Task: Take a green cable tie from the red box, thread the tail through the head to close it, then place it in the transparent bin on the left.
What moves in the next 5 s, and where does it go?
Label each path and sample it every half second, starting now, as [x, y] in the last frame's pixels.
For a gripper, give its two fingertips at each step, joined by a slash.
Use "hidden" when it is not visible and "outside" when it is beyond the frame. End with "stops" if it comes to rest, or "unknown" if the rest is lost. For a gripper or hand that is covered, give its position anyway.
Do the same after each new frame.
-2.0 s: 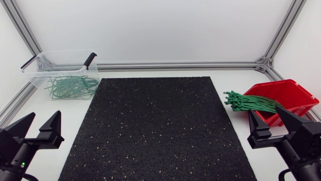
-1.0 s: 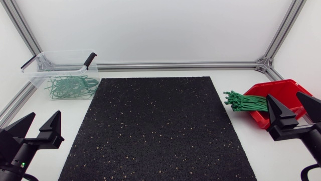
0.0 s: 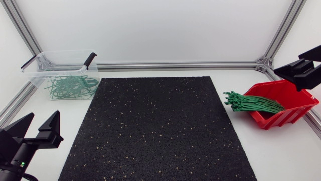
green cable tie: [258, 106] [258, 106] [258, 106] [261, 111] [264, 114] [262, 111] [261, 109] stops
robot's right gripper: [274, 76]/[302, 61] [267, 103]/[278, 85] [252, 125]/[254, 104] [249, 138]/[248, 117] [258, 136]/[256, 112] [272, 149]/[266, 123] [256, 142]/[251, 120] [255, 131]/[253, 108] [258, 148]/[253, 125] [258, 138]/[255, 115] [255, 135]/[253, 114]

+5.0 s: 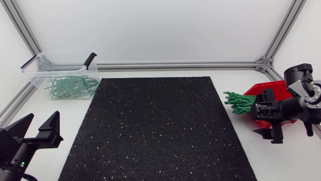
green cable tie: [260, 108] [265, 114] [268, 115] [268, 115] [268, 115] [269, 113] [272, 108] [275, 103] [277, 93] [279, 75] [239, 111]
robot's right gripper: [255, 135]/[253, 114] [265, 150]/[259, 126] [264, 145]/[259, 123] [263, 136]/[260, 123] [262, 132]/[260, 123] [262, 127]/[261, 122] [263, 124]/[263, 123] [264, 117]/[264, 117] [271, 84]/[271, 84] [284, 60]/[284, 60] [236, 101]/[236, 101]

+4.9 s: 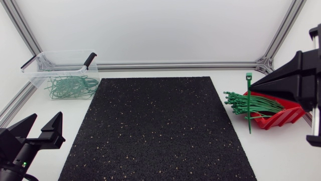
green cable tie: [249, 104] [200, 140] [179, 142] [176, 140] [173, 140] [171, 141] [170, 140] [169, 138] [166, 135] stops
robot's left gripper: [39, 112]/[66, 111] [39, 111]/[66, 110] [48, 109]/[74, 111] [69, 103]/[89, 106] [100, 90]/[112, 95] [127, 86]/[128, 92] [153, 102]/[153, 114] [168, 100]/[169, 111] [170, 97]/[173, 105] [168, 94]/[170, 99] [169, 92]/[171, 96]
robot's right gripper: [249, 94]/[249, 94] [197, 117]/[197, 117] [177, 117]/[177, 117] [171, 114]/[171, 114] [174, 112]/[174, 112] [171, 115]/[171, 115] [170, 112]/[170, 112] [169, 111]/[169, 111] [167, 106]/[167, 106] [165, 109]/[165, 109] [165, 104]/[165, 104]

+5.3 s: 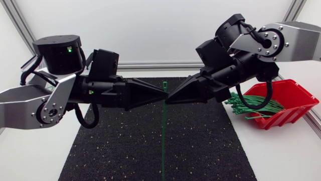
green cable tie: [164, 135] [164, 134] [164, 134] [162, 132] [156, 129] [147, 126] [138, 122] [135, 120] [135, 116] [133, 113] [133, 113]
robot's left gripper: [171, 92]/[173, 95] [172, 92]/[173, 93] [172, 92]/[172, 93] [173, 91]/[173, 91] [154, 73]/[154, 73] [141, 67]/[141, 67] [135, 64]/[135, 64] [133, 67]/[133, 67] [136, 60]/[136, 60] stops
robot's right gripper: [165, 104]/[165, 104] [166, 103]/[166, 103] [167, 103]/[167, 103] [167, 102]/[167, 102] [166, 121]/[169, 107] [187, 141]/[181, 121] [184, 165]/[174, 134] [169, 122]/[170, 91] [157, 115]/[154, 91] [144, 131]/[132, 118] [141, 154]/[131, 151]

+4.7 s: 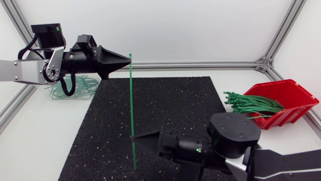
green cable tie: [132, 112] [134, 114] [135, 116] [136, 118] [139, 116] [141, 114] [141, 116] [142, 125] [143, 131] [148, 133] [159, 124]
robot's left gripper: [135, 60]/[135, 60] [138, 61]/[138, 61] [142, 63]/[142, 63] [142, 63]/[142, 63] [142, 63]/[142, 63] [139, 62]/[139, 62] [137, 69]/[137, 69] [139, 75]/[139, 75] [144, 81]/[144, 81] [153, 87]/[153, 87] [156, 75]/[156, 74]
robot's right gripper: [143, 144]/[131, 137] [139, 154]/[132, 152] [139, 149]/[135, 148] [136, 152]/[133, 151] [135, 153]/[135, 153] [133, 141]/[133, 141] [133, 147]/[133, 147] [127, 153]/[127, 153] [133, 151]/[133, 151] [127, 130]/[127, 130] [136, 96]/[136, 96]

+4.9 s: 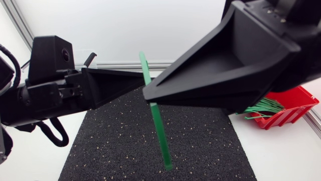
green cable tie: [158, 123] [165, 130] [167, 130] [170, 130] [170, 131] [171, 131] [170, 131] [170, 131] [170, 131] [167, 132] [164, 135]
robot's left gripper: [154, 75]/[154, 75] [164, 80]/[164, 80] [159, 78]/[159, 78] [163, 84]/[163, 84] [167, 88]/[167, 88] [167, 88]/[167, 88] [165, 85]/[165, 85] [165, 86]/[165, 86] [166, 86]/[166, 86] [166, 89]/[166, 89] [169, 105]/[169, 105]
robot's right gripper: [136, 97]/[136, 97] [140, 103]/[140, 103] [151, 103]/[151, 103] [150, 110]/[150, 110] [150, 109]/[150, 109] [151, 107]/[151, 107] [151, 112]/[151, 112] [153, 108]/[153, 108] [149, 106]/[149, 106] [147, 105]/[147, 105] [141, 105]/[141, 105]

